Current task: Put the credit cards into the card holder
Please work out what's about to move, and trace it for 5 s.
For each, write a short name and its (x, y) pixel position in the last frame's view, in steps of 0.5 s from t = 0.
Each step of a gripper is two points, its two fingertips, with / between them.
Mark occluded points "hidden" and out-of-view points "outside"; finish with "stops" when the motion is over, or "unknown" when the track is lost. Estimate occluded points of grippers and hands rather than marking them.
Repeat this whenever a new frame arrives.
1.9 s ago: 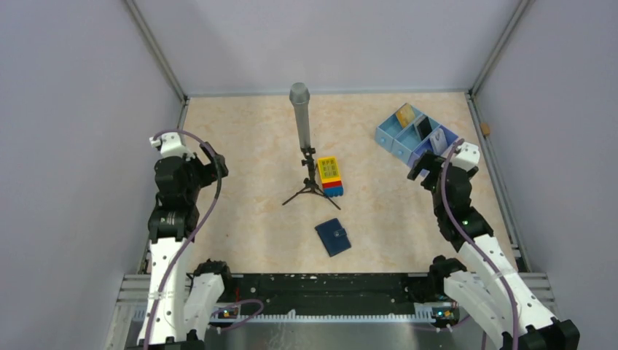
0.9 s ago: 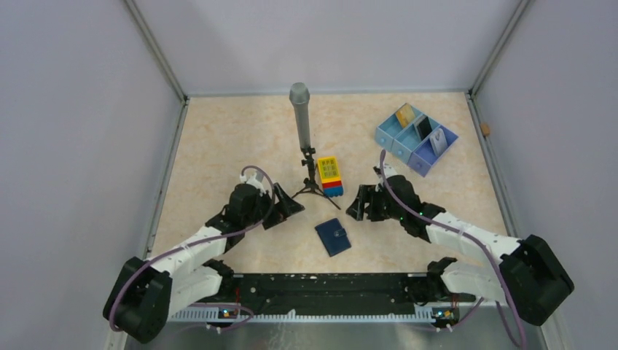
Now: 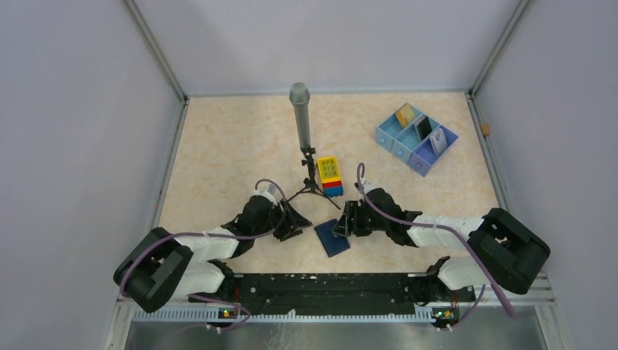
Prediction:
dark blue card holder: (332, 238) (329, 240) (326, 221) (327, 196) (325, 197) (324, 203) (321, 215) (318, 226) (317, 226) (313, 223) (309, 219)
robot's left gripper: (303, 230)/(311, 223) (305, 230)/(314, 224) (297, 209)/(313, 204) (308, 199)/(319, 200) (321, 202)/(324, 203) (321, 207)/(321, 207) (317, 224)/(317, 224) (315, 230)/(315, 230) (315, 230)/(315, 230) (311, 229)/(311, 229) (306, 220)/(306, 220)
robot's right gripper: (333, 230)/(343, 230) (338, 232)/(339, 232) (338, 215)/(338, 215) (342, 191)/(342, 191) (338, 192)/(338, 192) (339, 193)/(351, 188) (328, 217)/(334, 208) (326, 226)/(329, 219) (325, 233)/(326, 227) (322, 234)/(322, 234) (320, 235)/(321, 230)

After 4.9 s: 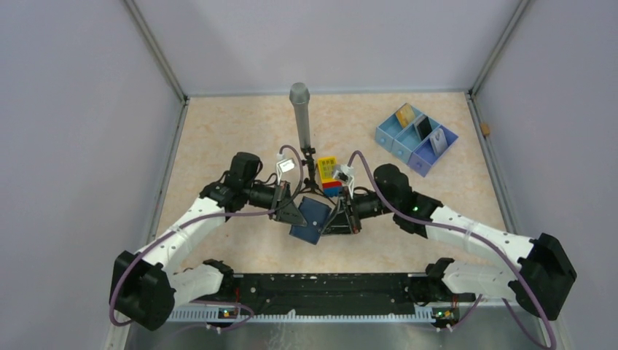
dark blue card holder: (310, 220) (302, 210) (298, 206) (297, 207) (306, 220) (311, 227) (310, 226) (311, 229) (313, 231) (323, 234) (346, 239)
robot's left gripper: (307, 222)/(307, 222) (298, 210)/(298, 210) (297, 210)/(297, 210) (297, 211)/(297, 211) (295, 217)/(299, 216) (293, 226)/(308, 224) (297, 227)/(309, 225) (302, 226)/(304, 225) (304, 226)/(307, 225) (296, 225)/(306, 224) (300, 226)/(312, 223)
robot's right gripper: (320, 233)/(320, 232) (313, 212)/(325, 206) (300, 213)/(310, 212) (305, 203)/(314, 203) (320, 213)/(320, 213) (321, 226)/(321, 226) (316, 222)/(316, 222) (318, 223)/(318, 223) (322, 224)/(322, 224) (352, 236)/(352, 236) (370, 243)/(370, 243)

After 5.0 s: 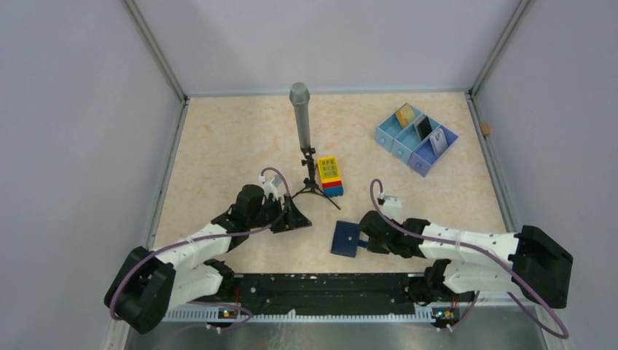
dark blue card holder: (346, 239) (346, 239) (346, 239) (345, 239) (342, 238) (341, 236) (338, 233) (334, 227) (333, 223) stops
robot's left gripper: (299, 226)/(311, 223) (312, 233)/(323, 231) (319, 232)/(328, 230) (325, 235)/(333, 234) (329, 236)/(334, 235) (330, 237)/(334, 236) (326, 233)/(333, 232) (314, 226)/(329, 228) (311, 221)/(329, 226) (314, 223)/(334, 228) (313, 222)/(335, 228)
robot's right gripper: (370, 243)/(370, 243) (367, 240)/(376, 241) (353, 233)/(360, 234) (353, 240)/(360, 241) (349, 240)/(354, 241) (342, 234)/(345, 235) (340, 233)/(340, 233) (331, 217)/(331, 217) (327, 214)/(327, 214) (333, 215)/(333, 215) (337, 216)/(337, 216)

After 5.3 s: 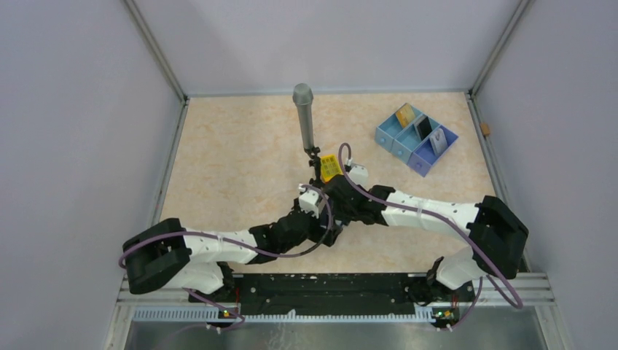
robot's left gripper: (320, 217)/(341, 227) (327, 217)/(333, 220) (324, 216)/(324, 216) (319, 219)/(319, 219) (317, 220)/(317, 220) (316, 220)/(316, 220) (316, 220)/(316, 220) (316, 220)/(316, 220) (316, 220)/(316, 220) (312, 220)/(316, 221) (308, 211)/(328, 211)
robot's right gripper: (332, 212)/(332, 212) (330, 211)/(330, 211) (334, 206)/(344, 208) (345, 216)/(350, 217) (340, 215)/(342, 215) (347, 226)/(353, 228) (344, 225)/(349, 227) (343, 226)/(347, 227) (340, 225)/(345, 227) stops

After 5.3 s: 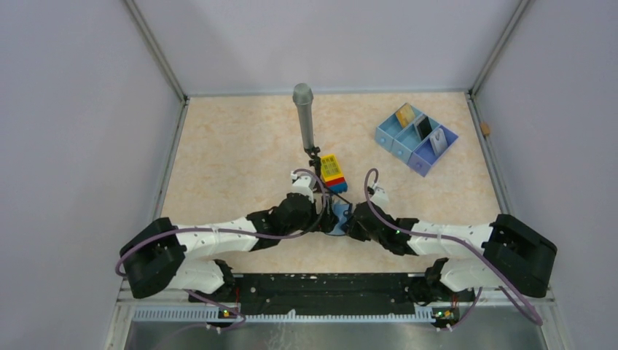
dark blue card holder: (335, 219) (336, 219) (331, 221) (327, 221) (324, 222) (323, 222) (323, 223) (329, 224) (332, 226) (328, 230) (324, 229)
robot's left gripper: (314, 215)/(337, 218) (322, 212)/(331, 214) (320, 216)/(320, 216) (317, 218)/(317, 218) (315, 218)/(315, 218) (313, 219)/(313, 219) (312, 216)/(312, 216) (318, 208)/(318, 208) (319, 217)/(319, 217) (317, 220)/(317, 220) (305, 223)/(309, 223)
robot's right gripper: (342, 227)/(342, 227) (344, 227)/(344, 227) (360, 229)/(369, 233) (346, 209)/(351, 210) (316, 212)/(318, 212) (310, 214)/(311, 214) (329, 220)/(330, 220) (346, 223)/(352, 224) (342, 212)/(346, 213) (329, 223)/(330, 223) (327, 224)/(328, 224)

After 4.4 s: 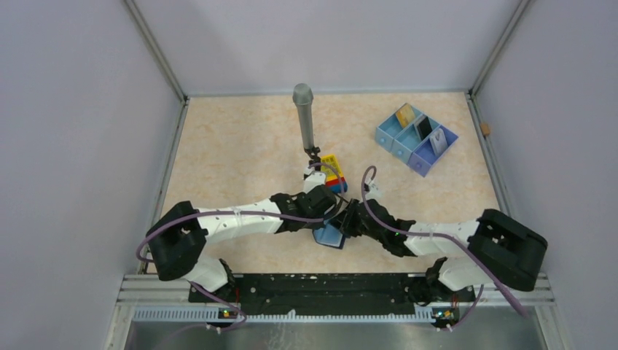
robot's left gripper: (318, 219)/(318, 219) (308, 222)/(310, 222) (303, 225)/(308, 224) (299, 226)/(306, 225) (295, 228)/(305, 227) (295, 223)/(312, 224) (323, 225)/(328, 225) (323, 224)/(334, 226) stops
robot's right gripper: (330, 220)/(332, 220) (327, 224)/(328, 224) (327, 223)/(327, 223) (329, 223)/(330, 224) (334, 210)/(341, 211) (359, 196)/(371, 198) (376, 187)/(388, 190) (391, 172)/(404, 176) (417, 148)/(431, 155) (427, 136)/(441, 143) (431, 135)/(441, 140)

